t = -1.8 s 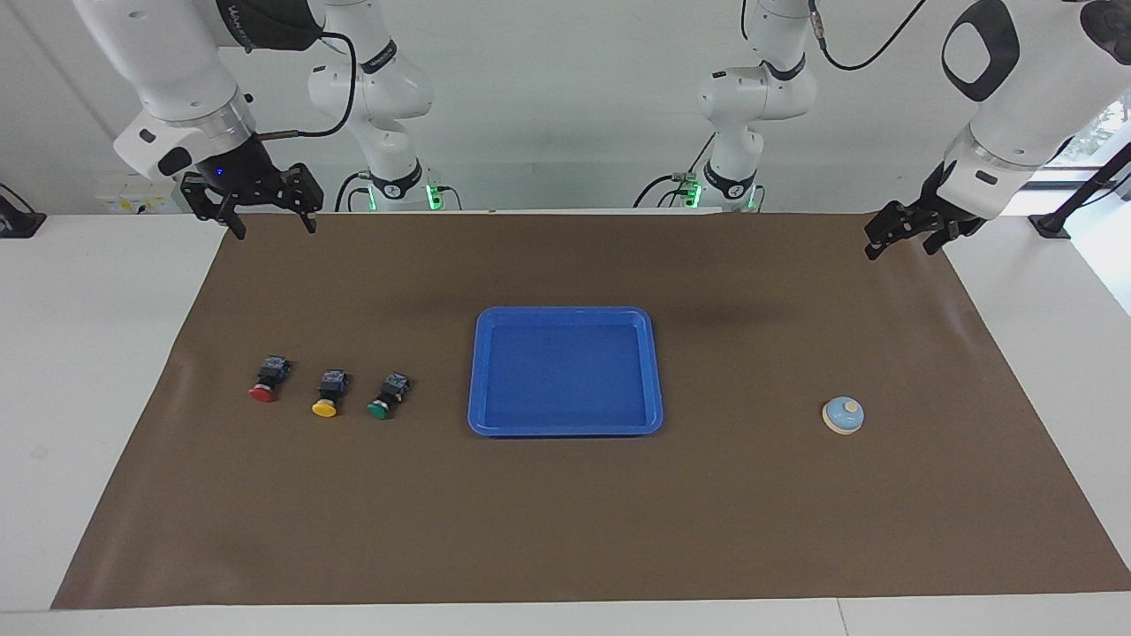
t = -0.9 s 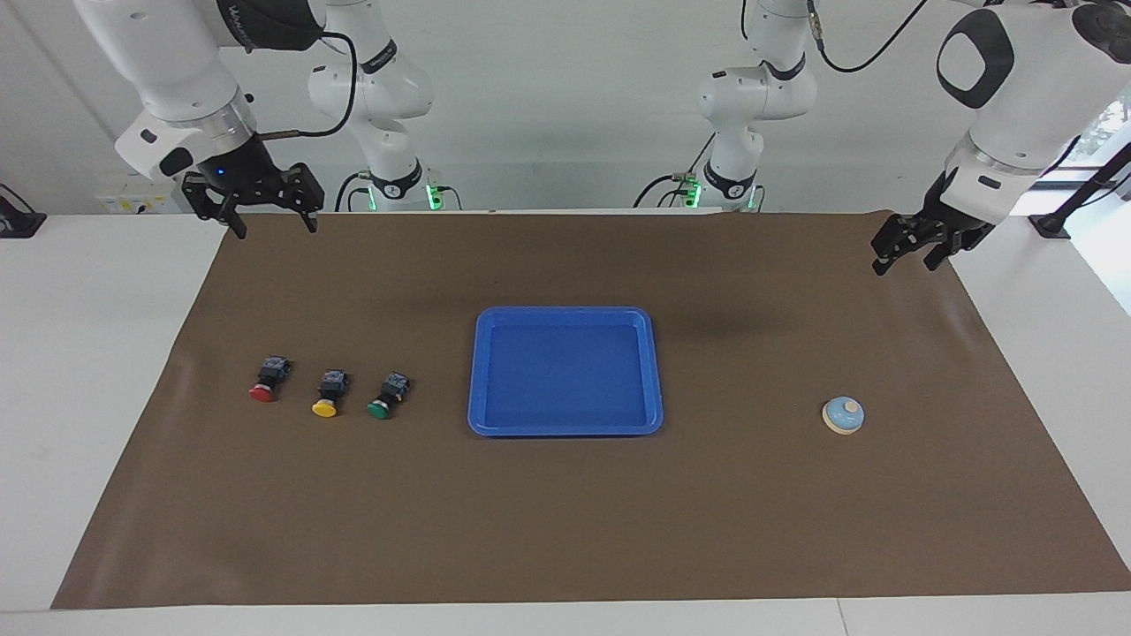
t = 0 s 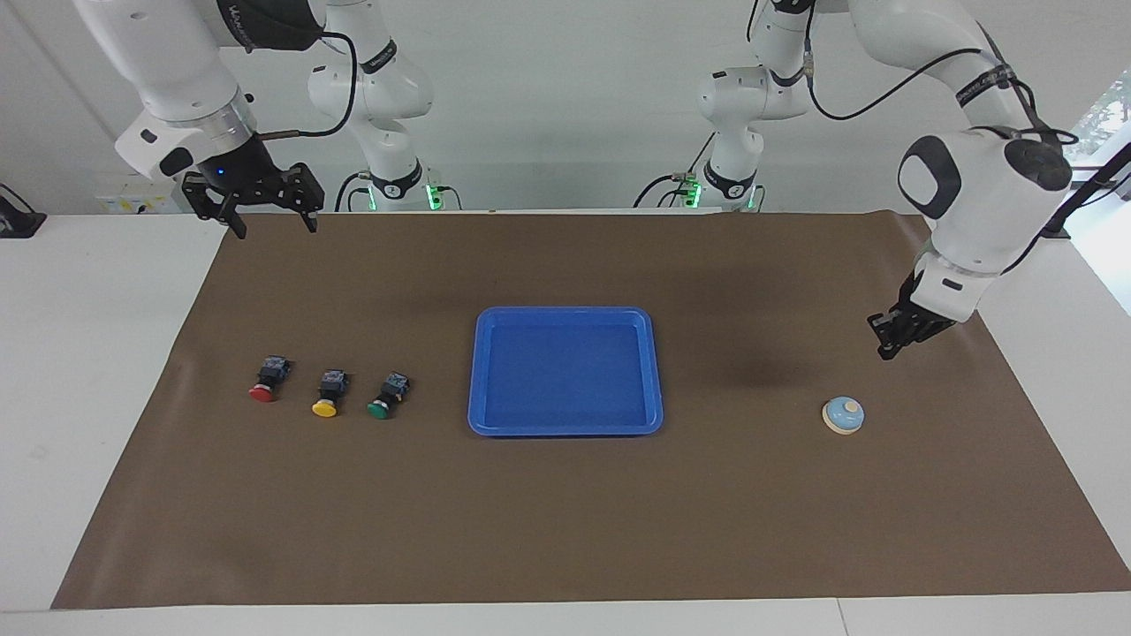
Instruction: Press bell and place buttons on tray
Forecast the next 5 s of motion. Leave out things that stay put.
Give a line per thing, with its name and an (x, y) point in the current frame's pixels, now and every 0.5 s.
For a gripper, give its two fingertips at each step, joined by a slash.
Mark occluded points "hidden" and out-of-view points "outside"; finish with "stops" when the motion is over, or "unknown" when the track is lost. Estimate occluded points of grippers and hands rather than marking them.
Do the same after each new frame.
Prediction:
robot's left gripper: (886, 357)/(887, 357) (868, 408)/(868, 408) (865, 413)/(865, 413) (855, 405)/(855, 405) (853, 403)/(853, 403) (899, 372)/(900, 371) (907, 307)/(942, 302) (889, 270)/(943, 263) stops
robot's right gripper: (245, 233)/(310, 227) (245, 233)/(310, 227) (245, 233)/(310, 227) (245, 233)/(310, 227) (245, 233)/(310, 227) (246, 233)/(312, 227) (288, 252)/(350, 252) (337, 298)/(390, 305) (356, 352)/(405, 357) (364, 382)/(411, 387) (368, 398)/(414, 403)

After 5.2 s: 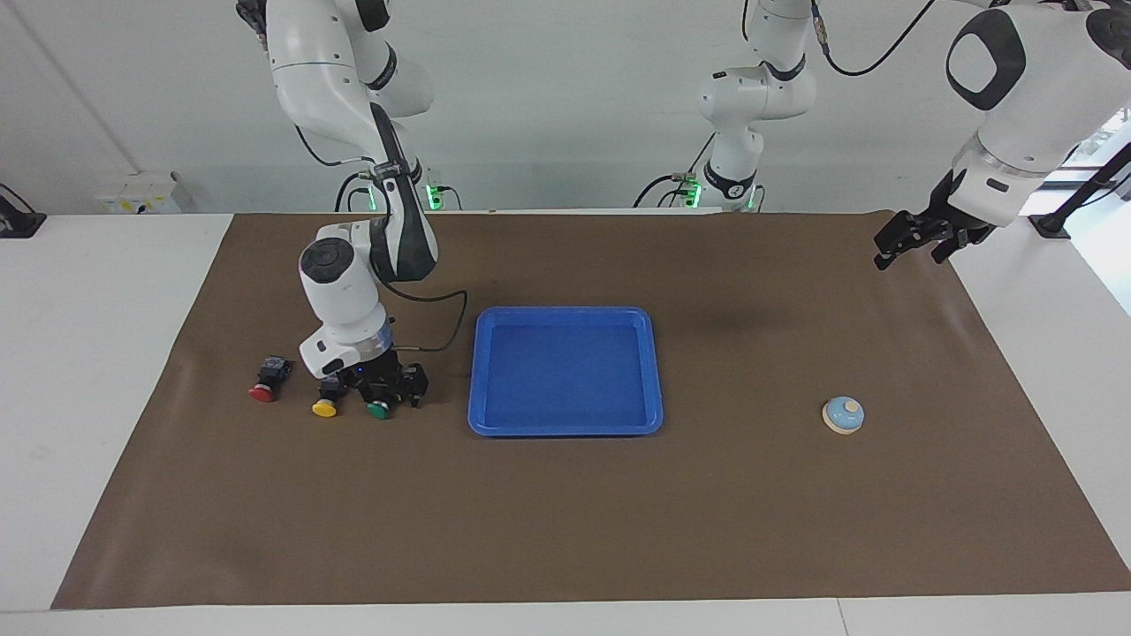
green push button: (389, 396) (384, 396) (390, 390) (436, 375) (513, 359) (519, 369) stops
robot's right gripper: (369, 399)/(413, 404) (377, 402)/(407, 405) (379, 399)/(400, 401) (428, 382)/(451, 384) (514, 362)/(536, 363) (510, 377)/(530, 378) (496, 371)/(536, 375) (416, 349)/(466, 357) (299, 361)/(350, 366) (297, 379)/(343, 386) (307, 391)/(349, 397)

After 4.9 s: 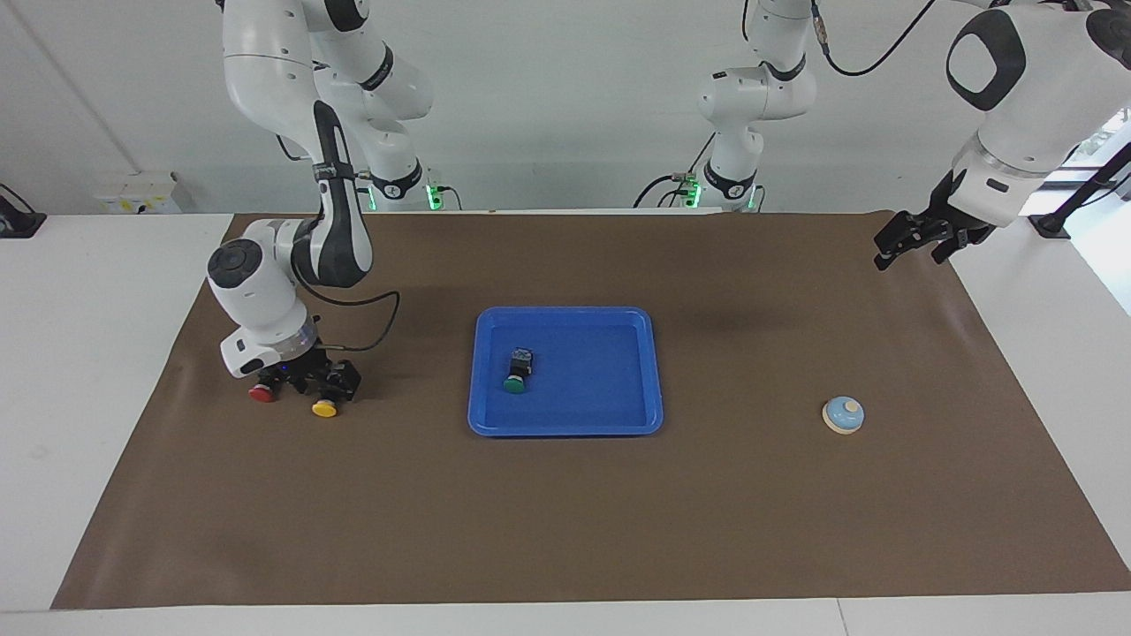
yellow push button: (329, 392) (327, 393) (355, 390) (456, 366) (548, 353) (564, 359) (554, 365) stops
robot's right gripper: (304, 390)/(349, 396) (321, 395)/(340, 398) (336, 395)/(357, 396) (451, 367)/(473, 369) (542, 354)/(563, 354) (552, 363)/(572, 363) (532, 368)/(566, 371) (477, 360)/(526, 371) (356, 360)/(406, 373) (262, 359)/(312, 369) (239, 367)/(286, 374)

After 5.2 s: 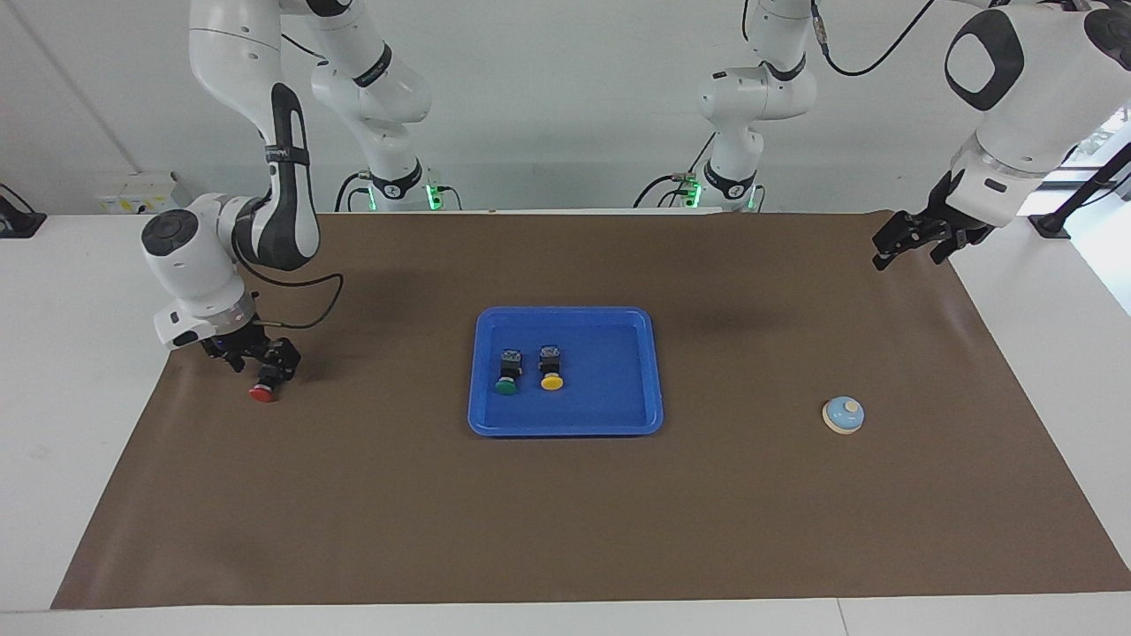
red push button: (269, 378) (269, 378) (281, 380) (383, 369) (508, 340) (583, 340) (590, 353) stops
robot's right gripper: (241, 369)/(288, 376) (262, 373)/(284, 377) (275, 374)/(295, 376) (392, 361)/(414, 364) (524, 323)/(545, 323) (581, 335)/(602, 334) (580, 350)/(601, 349) (557, 348)/(604, 349) (430, 338)/(482, 343) (334, 327)/(390, 323) (261, 251)/(322, 245)

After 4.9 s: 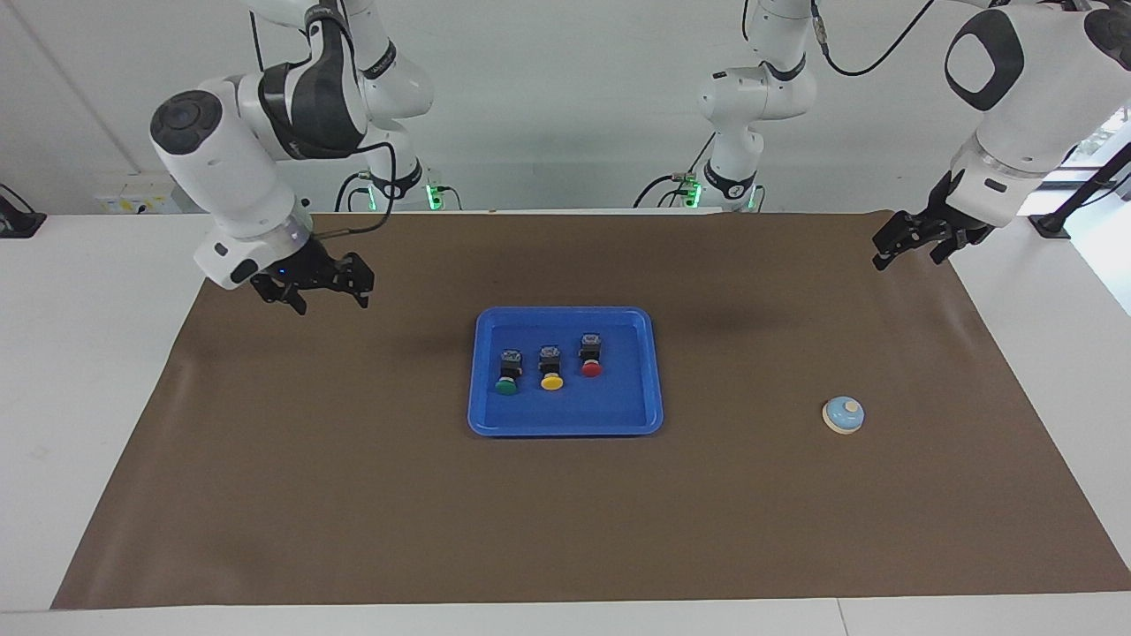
robot's left gripper: (883, 264)/(936, 257) (891, 282)/(940, 275) (893, 359)/(896, 359) (877, 399)/(878, 399) (859, 405)/(859, 405) (859, 409)/(860, 409) (884, 338)/(902, 336) (888, 243)/(942, 237) (875, 229)/(929, 223) (852, 229)/(907, 226) (840, 228)/(896, 228)
robot's right gripper: (266, 261)/(327, 256) (235, 233)/(300, 230) stops

